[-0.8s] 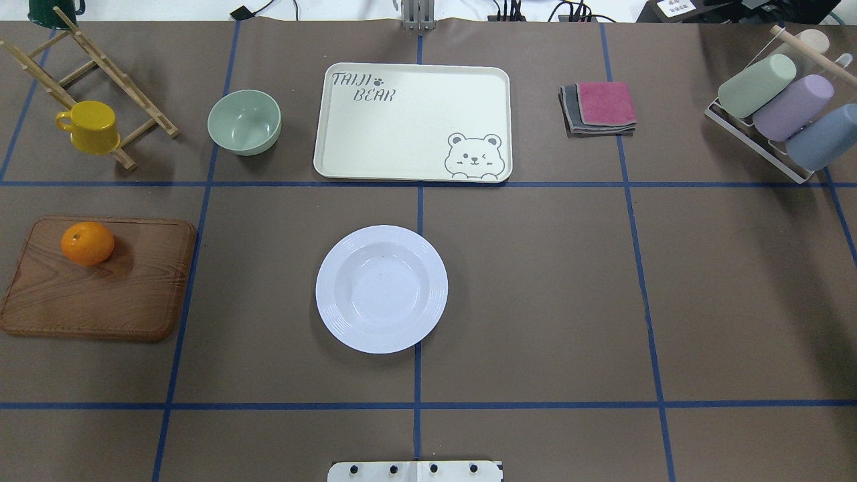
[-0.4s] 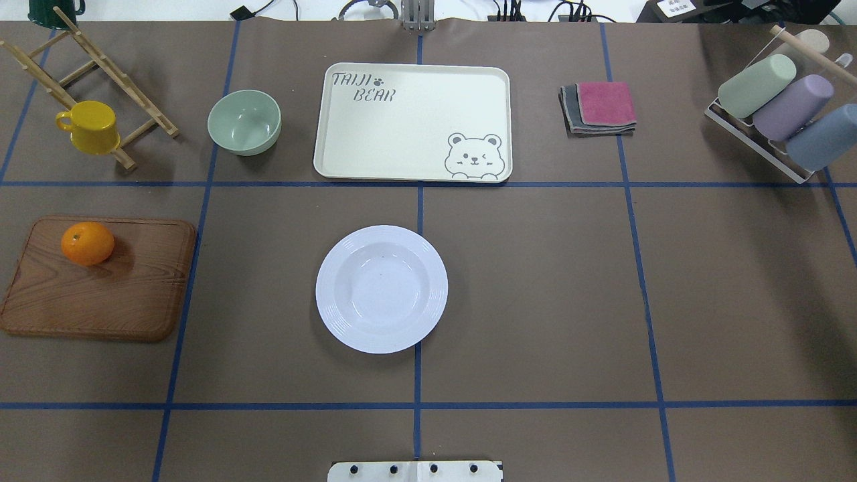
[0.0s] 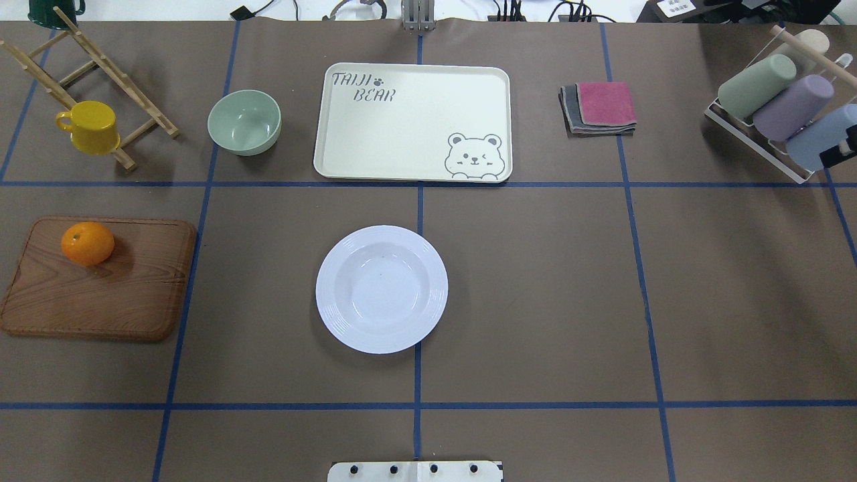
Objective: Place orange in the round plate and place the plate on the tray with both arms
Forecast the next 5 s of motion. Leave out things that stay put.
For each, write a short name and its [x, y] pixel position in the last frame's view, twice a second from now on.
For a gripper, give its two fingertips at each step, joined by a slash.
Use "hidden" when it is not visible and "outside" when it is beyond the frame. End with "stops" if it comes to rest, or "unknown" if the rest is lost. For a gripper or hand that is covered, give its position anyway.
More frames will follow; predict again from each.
orange: [87, 244] [87, 244] [87, 244] [87, 244] [87, 244] [87, 244] [93, 242] [100, 240] [157, 245] [240, 253] [323, 261]
robot's left gripper: outside outside outside/[35, 208] [14, 208]/[65, 211] [45, 215]/[92, 217] [57, 227]/[103, 227] [62, 240]/[109, 239] [73, 244]/[114, 244] [133, 221]/[171, 215] [239, 223]/[278, 212] [309, 257]/[349, 246]
robot's right gripper: [824, 165]/outside [706, 179]/[744, 187] [635, 207]/[674, 222] [557, 248]/[596, 260] [540, 259]/[579, 271] [529, 267]/[568, 278] [527, 268]/[567, 278] [506, 270]/[546, 280] [446, 253]/[483, 266] [431, 257]/[465, 270] [425, 265]/[458, 277]

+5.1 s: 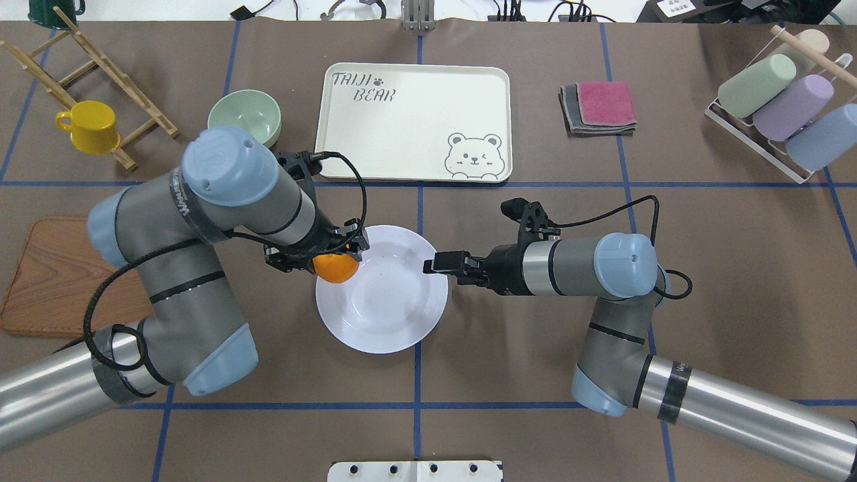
orange: [336, 262] [356, 288] [378, 286] [369, 271] [329, 273] [323, 191] [347, 112] [385, 102] [392, 105] stops
round white plate: [382, 289] [381, 289] [373, 290] [357, 285] [349, 270] [345, 198] [361, 125] [392, 114] [401, 123] stops
robot's left gripper: [315, 265]/[355, 255] [334, 291]/[374, 280] [330, 286]/[380, 273] [321, 278]/[372, 264] [283, 251]/[336, 238] [190, 209]/[244, 208] [141, 192]/[194, 198] [135, 189]/[188, 195] [122, 188]/[176, 194] [48, 184]/[102, 199] outside
robot's right gripper: [424, 267]/[455, 278] [413, 275]/[444, 286] [403, 285]/[432, 294] [407, 282]/[409, 284] [397, 267]/[398, 268] [394, 213]/[395, 214] [395, 131]/[396, 133] [419, 126]/[421, 128] [435, 130]/[455, 147] [542, 118]/[594, 122] [668, 100]/[724, 98]

